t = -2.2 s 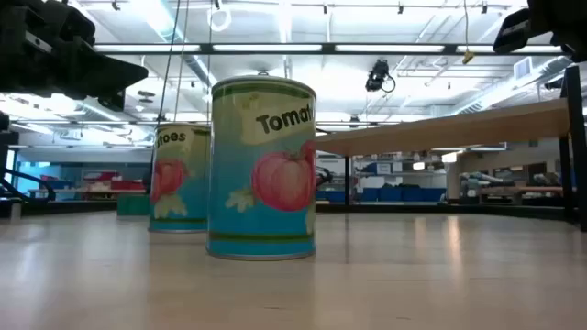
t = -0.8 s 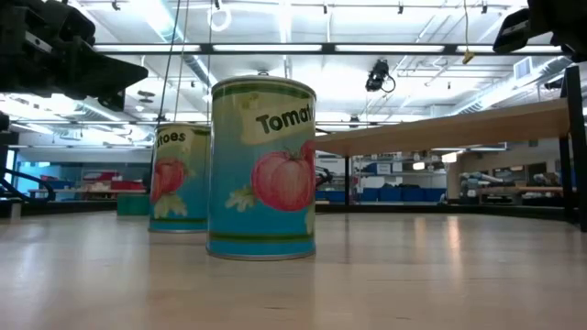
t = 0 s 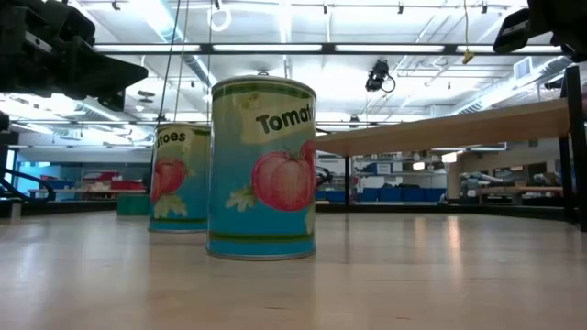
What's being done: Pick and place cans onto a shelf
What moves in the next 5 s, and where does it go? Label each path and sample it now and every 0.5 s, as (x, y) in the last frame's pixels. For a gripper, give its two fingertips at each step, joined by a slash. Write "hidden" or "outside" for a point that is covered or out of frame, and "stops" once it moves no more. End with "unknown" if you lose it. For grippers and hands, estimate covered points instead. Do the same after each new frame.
blue cherries can: hidden hidden hidden hidden hidden hidden hidden hidden hidden (471, 24) (455, 35)
robot's right gripper: outside outside outside outside outside outside outside outside outside outside/(476, 14) (457, 12)/(461, 37)

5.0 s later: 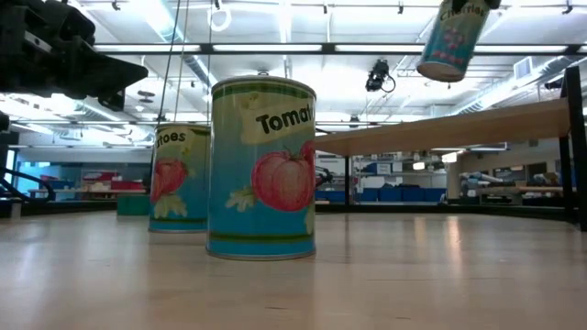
blue cherries can: (454, 36) (452, 84) (438, 105) (436, 106) stops
robot's left gripper: (147, 75)/(145, 74) (147, 75)/(145, 74) (147, 75)/(145, 74) (147, 75)/(145, 74) (147, 75)/(145, 74) (147, 75)/(145, 74) (147, 71)/(146, 70) (140, 14)/(138, 13) (191, 69)/(191, 64) (189, 113)/(197, 106) (186, 156)/(191, 154)
robot's right gripper: (458, 14)/(462, 38) (448, 68)/(457, 78) (429, 88)/(442, 99) (416, 90)/(434, 105) (424, 61)/(439, 76) (444, 3)/(442, 35) outside/(393, 7) outside outside outside/(392, 18) outside/(404, 27)

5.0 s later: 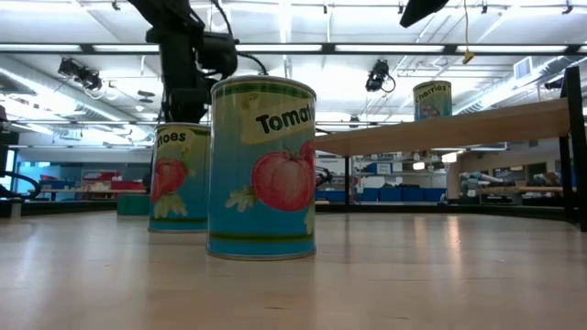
blue cherries can: hidden hidden hidden hidden hidden hidden hidden hidden (289, 13) (313, 23) (331, 54)
robot's left gripper: (186, 156)/(191, 154) (183, 158)/(185, 156) (194, 160)/(196, 156) (195, 152)/(199, 153) (195, 157)/(190, 156) (196, 167)/(192, 166) (208, 173)/(209, 172) (201, 149)/(208, 146) (257, 24)/(273, 6) (311, 2)/outside (321, 63)/(331, 50)
robot's right gripper: outside/(404, 27) outside/(401, 34) (424, 5)/(408, 39) (427, 5)/(410, 39) outside/(414, 38) outside/(420, 35) outside/(424, 33) outside/(430, 16) outside/(427, 11) outside/(442, 10) outside/(433, 23)

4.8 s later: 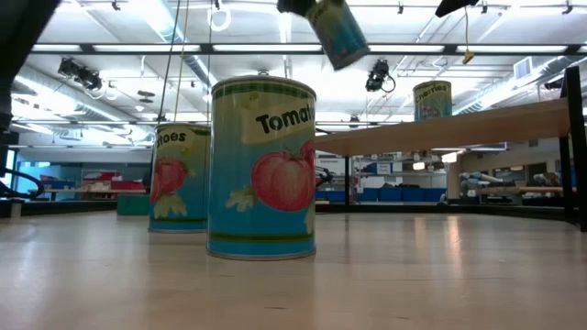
blue cherries can: (337, 33) (322, 86) (345, 92) (336, 99) (327, 106) (326, 107) (326, 107) (326, 107) (326, 107) (359, 105) (372, 102)
robot's left gripper: (326, 29)/(338, 11) (315, 76)/(325, 63) (334, 82)/(344, 68) (319, 91)/(330, 82) (324, 97)/(337, 88) (325, 63)/(336, 52) outside outside outside outside outside
robot's right gripper: outside/(438, 17) outside/(425, 27) outside/(416, 30) (422, 1)/(416, 31) (419, 5)/(414, 32) outside/(395, 19) outside/(327, 13) (311, 59)/(315, 65) (318, 86)/(318, 86) (356, 86)/(356, 86) (396, 72)/(396, 72)

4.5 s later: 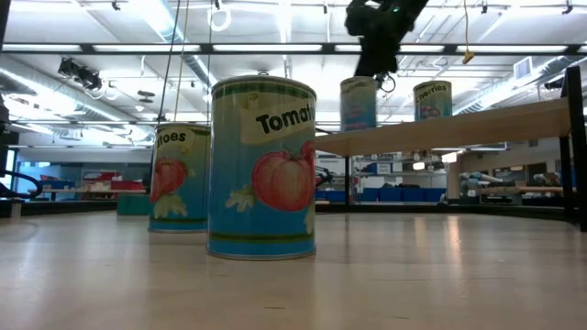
blue cherries can: (359, 105) (372, 102) (385, 100) (397, 98) (402, 96) stops
robot's left gripper: outside outside outside outside outside (257, 5)/outside stops
robot's right gripper: (356, 86)/(356, 86) (396, 72)/(396, 72) (406, 79)/(406, 79) (392, 72)/(393, 73) (403, 79)/(403, 79) (397, 73)/(398, 73) (396, 77)/(396, 77) (430, 80)/(431, 80) (423, 91)/(423, 91) stops

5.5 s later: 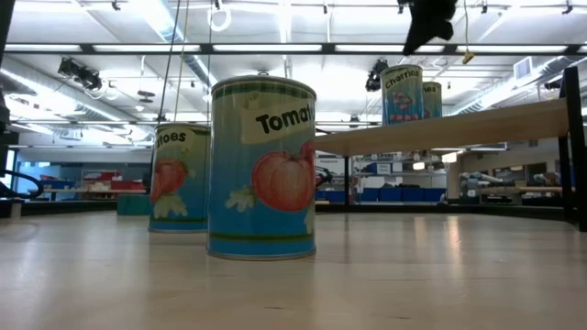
blue tomatoes can: (262, 169) (262, 169) (262, 169) (262, 169) (259, 169) (256, 169) (254, 169) (254, 168) (249, 168) (282, 112) (420, 7)
robot's right gripper: (403, 54)/(403, 54) outside outside outside (258, 34)/(235, 82) (258, 70)/(230, 106) (266, 74)/(228, 108) (299, 91)/(228, 115) (282, 111)/(221, 132) (294, 55)/(261, 89) outside

